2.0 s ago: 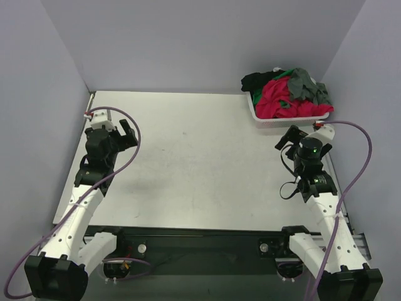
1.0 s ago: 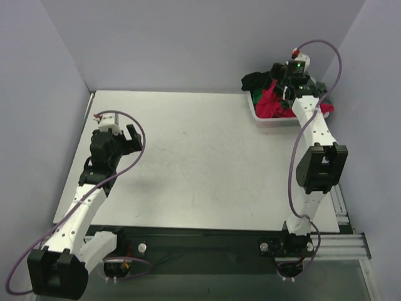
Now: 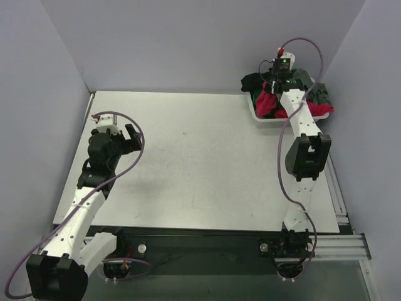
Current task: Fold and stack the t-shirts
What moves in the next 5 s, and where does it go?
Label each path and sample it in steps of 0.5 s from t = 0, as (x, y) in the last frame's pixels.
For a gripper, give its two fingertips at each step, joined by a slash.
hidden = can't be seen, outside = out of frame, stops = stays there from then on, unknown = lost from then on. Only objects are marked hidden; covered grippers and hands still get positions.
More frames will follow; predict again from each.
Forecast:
red t-shirt: (284, 99) (278, 88) (227, 88) (196, 122) (207, 147) (216, 158) (220, 164) (218, 169) (218, 169) (215, 160) (210, 154)
robot's left gripper: (117, 136)/(139, 133) (117, 136)/(139, 133) (122, 133)/(144, 132) (123, 132)/(145, 131) (139, 136)/(159, 137) (170, 158)/(186, 162) (182, 168)/(196, 172) (190, 171)/(197, 173) (190, 166)/(190, 166) (165, 131)/(165, 131) (150, 135)/(150, 135)
robot's right gripper: (268, 88)/(268, 88) (275, 53)/(275, 53) (221, 53)/(221, 53) (210, 56)/(210, 55) (238, 106)/(256, 108) (225, 149)/(240, 150) (216, 178)/(228, 178) (212, 188)/(224, 188) (221, 187)/(221, 187) (240, 158)/(240, 158) (254, 148)/(256, 149)

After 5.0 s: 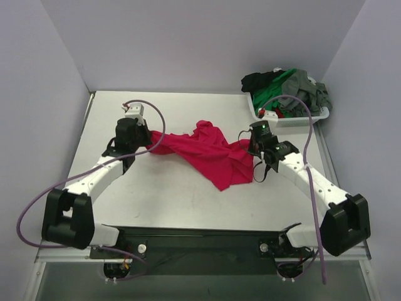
red t-shirt: (210, 154) (210, 155) (210, 156) (210, 155) (210, 155) (209, 151) (202, 133) (203, 146) (202, 158) (202, 162) (202, 162)
robot's left gripper: (150, 132)/(150, 132) (141, 142)/(156, 140) (145, 156)/(159, 153) (150, 156)/(163, 154) (156, 155)/(158, 155) (149, 125)/(150, 125) (119, 101)/(119, 101) (123, 102)/(123, 102) (135, 135)/(150, 133) (134, 137)/(149, 135) (132, 136)/(147, 134)
robot's right gripper: (253, 147)/(253, 147) (256, 153)/(267, 155) (249, 164)/(260, 166) (247, 167)/(254, 170) (248, 169)/(248, 169) (257, 135)/(257, 135) (284, 104)/(284, 104) (293, 91)/(293, 91) (248, 127)/(263, 130) (214, 185)/(223, 184) (213, 193)/(222, 193)

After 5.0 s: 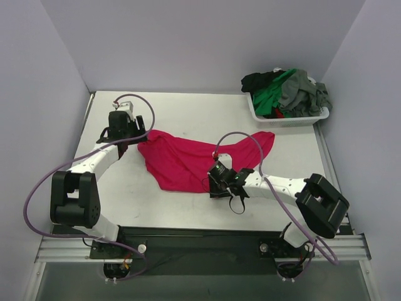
robot's left gripper: (132, 136)/(147, 134) (132, 136)/(147, 133) (133, 139)/(147, 136) (136, 141)/(148, 139) (142, 141)/(151, 139) (146, 141)/(152, 140) (146, 142)/(149, 141) (145, 143)/(148, 142) (146, 142)/(150, 141) (149, 142)/(149, 142) (146, 138)/(147, 138)
robot's right gripper: (213, 194)/(221, 193) (215, 193)/(218, 193) (228, 181)/(229, 181) (244, 172)/(245, 172) (240, 173)/(241, 173) (230, 181)/(232, 181) (229, 180)/(231, 180) (229, 180)/(231, 180) (227, 181)/(230, 181) (216, 190)/(223, 189) (211, 194)/(220, 194)

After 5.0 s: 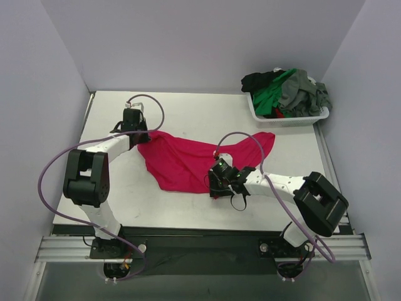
red t-shirt: (202, 162) (202, 163) (201, 164) (200, 168) (192, 165) (184, 148) (174, 145) (177, 136) (178, 123) (151, 127) (167, 146)
robot's left gripper: (146, 138)/(147, 138) (145, 138)/(146, 138) (145, 138)/(145, 138) (138, 137)/(138, 137) (121, 126)/(121, 126) (96, 88)/(97, 88) (50, 63)/(50, 63) (102, 44)/(103, 44) (87, 41)/(87, 41) (28, 37)/(29, 37) (79, 6)/(80, 6)
robot's right gripper: (211, 194)/(220, 193) (210, 195)/(219, 194) (214, 195)/(215, 195) (228, 190)/(229, 190) (256, 157)/(256, 157) (265, 116)/(265, 116) (273, 109)/(274, 109) (268, 92)/(268, 92) (269, 90)/(270, 90) (287, 87)/(287, 87) (265, 71)/(265, 71)

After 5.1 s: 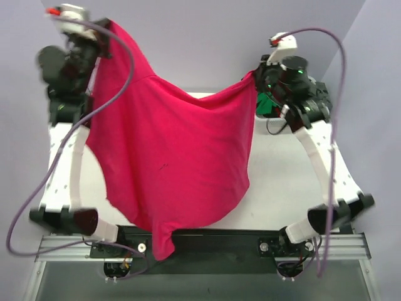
red t-shirt: (170, 149) (185, 169) (185, 169) (185, 169) (183, 167) (178, 163) (175, 158) (174, 157) (174, 157) (174, 157) (175, 149)
robot's left gripper: (106, 20)/(106, 20) (138, 95)/(156, 96) (130, 128)/(149, 124) (130, 149)/(147, 144) (128, 151)/(145, 146) (125, 139)/(142, 133) (122, 129)/(139, 124) (121, 129)/(138, 124) (123, 148)/(141, 143) (127, 155)/(144, 150) (128, 145)/(145, 141)
robot's right gripper: (255, 73)/(255, 73) (230, 99)/(248, 99) (211, 130)/(229, 128) (205, 146)/(223, 146) (204, 148)/(221, 150) (208, 139)/(224, 143) (209, 127)/(225, 132) (210, 123)/(226, 126) (200, 161)/(217, 160) (202, 160)/(219, 160) (204, 148)/(221, 150)

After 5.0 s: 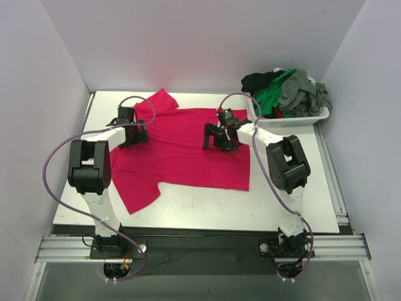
red t-shirt: (175, 149) (177, 141) stops
robot's left gripper: (128, 145)/(145, 141) (129, 133)/(146, 130) (133, 131)/(151, 129) (125, 148)/(143, 145) (127, 175)/(143, 170) (123, 192)/(134, 186) (124, 199)/(134, 193) (131, 198)/(138, 194) (134, 195)/(135, 195) stops
robot's right gripper: (204, 148)/(221, 150) (205, 134)/(221, 138) (208, 132)/(224, 135) (213, 145)/(230, 146) (219, 154)/(236, 156) (225, 152)/(241, 155) (228, 151)/(244, 154) (228, 151)/(244, 154) (229, 156)/(245, 159) (238, 168)/(251, 171) (243, 172)/(250, 174)

